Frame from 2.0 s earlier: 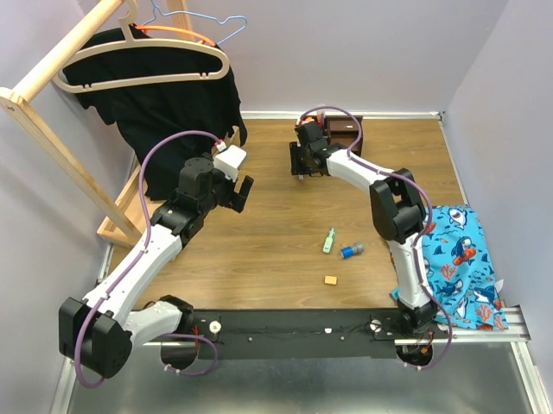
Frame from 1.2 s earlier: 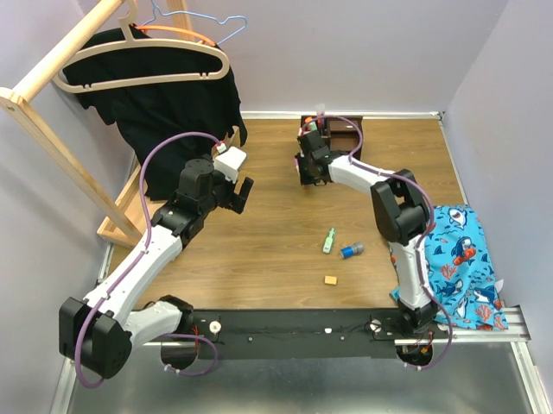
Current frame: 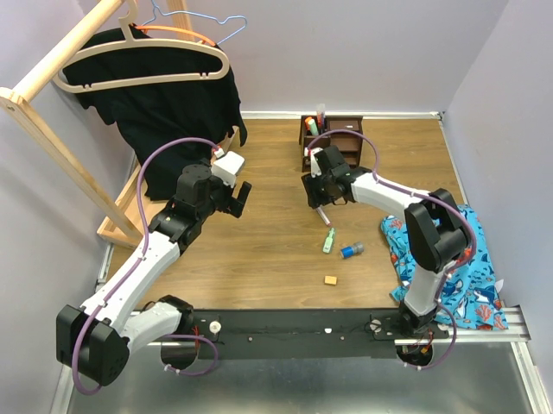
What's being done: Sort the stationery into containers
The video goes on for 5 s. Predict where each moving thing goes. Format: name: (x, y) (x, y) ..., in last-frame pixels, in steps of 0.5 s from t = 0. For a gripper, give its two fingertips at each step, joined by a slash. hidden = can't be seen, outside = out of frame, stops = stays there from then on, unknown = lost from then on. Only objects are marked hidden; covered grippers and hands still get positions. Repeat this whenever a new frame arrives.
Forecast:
pink-capped white marker: (322, 214) (322, 214) (316, 196) (299, 151) (298, 106) (318, 101) (323, 109) (321, 116) (317, 122) (313, 123) (313, 123)
robot's left gripper: (219, 180)/(246, 195) (219, 180)/(246, 195) (219, 180)/(245, 195) (220, 181)/(246, 195) (223, 172)/(249, 186) (226, 169)/(252, 183) (230, 170)/(255, 185) (230, 170)/(254, 184) (230, 169)/(255, 184) (227, 174)/(252, 189) (229, 179)/(254, 192)
robot's right gripper: (310, 204)/(322, 199) (306, 205)/(318, 199) (309, 203)/(310, 203) (290, 166)/(290, 166) (294, 94)/(294, 94) (319, 91)/(319, 91) (324, 102)/(324, 102) (320, 108)/(320, 108) (319, 116)/(327, 114) (328, 128)/(340, 126) (328, 194)/(341, 196)

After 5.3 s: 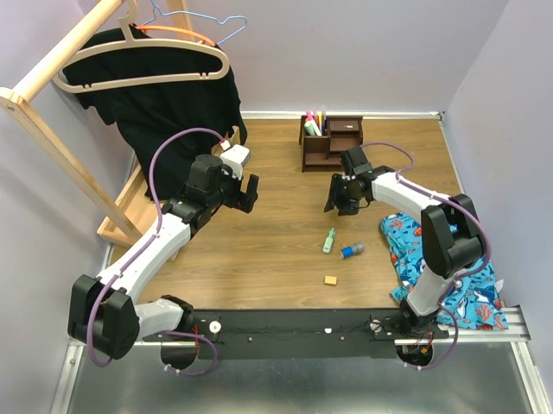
blue and grey glue stick: (352, 250) (352, 250) (352, 250) hidden hidden (352, 250) (352, 249) (337, 219) hidden hidden hidden
robot's left gripper: (231, 183)/(257, 195) (230, 181)/(255, 193) (228, 182)/(254, 193) (235, 184)/(259, 197) (239, 187)/(263, 201) (238, 186)/(262, 200) (238, 186)/(262, 200) (239, 187)/(262, 201) (241, 181)/(265, 195) (244, 174)/(267, 187) (240, 176)/(263, 190)
robot's right gripper: (326, 210)/(338, 213) (320, 206)/(327, 190) (337, 260)/(332, 240) (354, 271)/(348, 251) (345, 259)/(341, 243) (343, 258)/(338, 244) (343, 258)/(340, 246) (325, 222)/(325, 215) (336, 143)/(342, 138) (341, 113)/(348, 111) (343, 117)/(350, 115)

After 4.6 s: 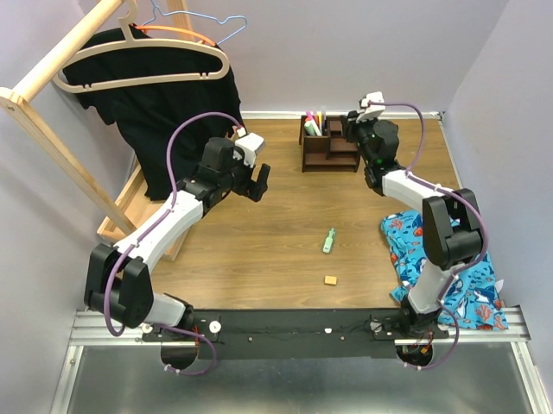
robot's left gripper: (242, 174)/(266, 187) (241, 177)/(264, 192) (241, 178)/(263, 193) (240, 177)/(263, 193) (240, 178)/(263, 193) (240, 177)/(263, 193) (238, 171)/(262, 187) (234, 175)/(259, 190) (237, 186)/(262, 201) (235, 185)/(260, 199) (235, 189)/(260, 202)
robot's right gripper: (343, 115)/(350, 114) (343, 118)/(350, 117) (341, 121)/(347, 120) (338, 127)/(345, 126) (337, 128)/(346, 125) (336, 128)/(349, 125) (347, 118)/(362, 117) (333, 184)/(349, 187) (322, 216)/(337, 218) (318, 228)/(333, 231) (323, 240)/(337, 243)

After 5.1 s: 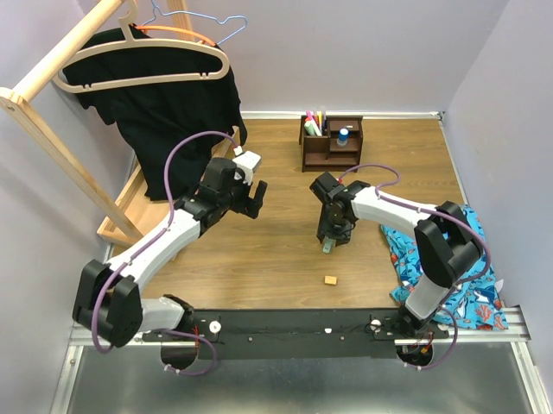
light green highlighter: (328, 241) (328, 241) (328, 240) hidden hidden hidden hidden (324, 214) (340, 185) (343, 175) (345, 164)
robot's left gripper: (236, 191)/(261, 203) (236, 192)/(261, 204) (235, 192)/(260, 203) (235, 190)/(260, 201) (223, 175)/(249, 181) (220, 178)/(247, 184) (222, 179)/(249, 186) stops
robot's right gripper: (323, 241)/(336, 244) (321, 241)/(333, 244) (324, 244)/(331, 245) (327, 234)/(329, 234) (320, 217)/(334, 212) (323, 222)/(336, 217) (325, 225)/(333, 222) (328, 224)/(328, 224) (340, 199)/(340, 199) (346, 186)/(346, 186) (347, 177)/(347, 177)

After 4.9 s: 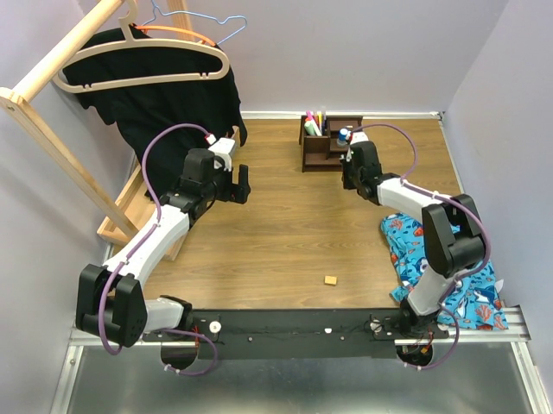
robot's right gripper: (347, 178)/(347, 178) (347, 172)/(347, 172) (346, 165)/(346, 165) (346, 161)/(350, 161) (344, 160)/(356, 159) (346, 170)/(360, 170) (333, 237)/(339, 228) (335, 278)/(334, 265) (333, 297)/(331, 285) (332, 289)/(331, 275) (333, 289)/(333, 274)

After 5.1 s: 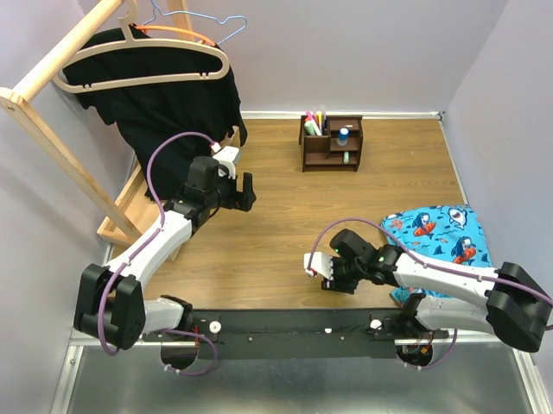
small yellow eraser: hidden hidden hidden hidden hidden hidden (332, 167) (335, 159) (333, 156) hidden hidden
robot's left gripper: (229, 190)/(255, 196) (229, 191)/(254, 198) (229, 191)/(255, 198) (229, 192)/(255, 198) (229, 192)/(255, 198) (216, 178)/(241, 180) (221, 179)/(246, 183) stops
robot's right gripper: (333, 288)/(333, 274) (331, 286)/(331, 274) (331, 286)/(331, 273) (332, 285)/(332, 273) (333, 279)/(333, 278) (328, 240)/(328, 239) (334, 178)/(335, 177) (342, 163)/(343, 162) (337, 160)/(339, 160) (335, 157)/(337, 156) (334, 159)/(343, 157)

